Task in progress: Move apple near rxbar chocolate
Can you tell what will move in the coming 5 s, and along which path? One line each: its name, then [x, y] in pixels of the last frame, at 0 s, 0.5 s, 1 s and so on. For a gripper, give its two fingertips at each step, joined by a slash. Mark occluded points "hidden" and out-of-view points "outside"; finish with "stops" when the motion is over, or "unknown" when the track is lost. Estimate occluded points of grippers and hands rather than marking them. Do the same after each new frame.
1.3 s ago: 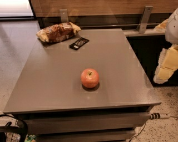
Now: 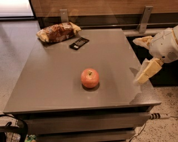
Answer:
robot gripper: [135, 83]/[133, 41] [123, 84]/[122, 43] [111, 85]/[111, 45] [100, 87]/[102, 48] [94, 90]/[98, 51] [92, 93]/[97, 54] [89, 96]/[95, 56] [86, 93]/[91, 60] [83, 85]/[86, 65] [82, 84]/[86, 65] [82, 84]/[85, 65]

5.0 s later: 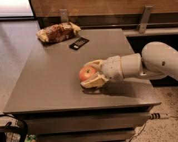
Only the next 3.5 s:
red apple: [88, 76] [94, 54] [98, 40] [99, 33] [97, 35] [96, 39] [95, 40] [95, 40]
robot gripper: [82, 84]/[85, 65] [88, 60]/[91, 45] [91, 44]/[95, 32] [92, 36]/[95, 27] [91, 37]/[94, 29] [89, 41]/[92, 33] [89, 43]/[91, 34] [88, 43]/[91, 34]

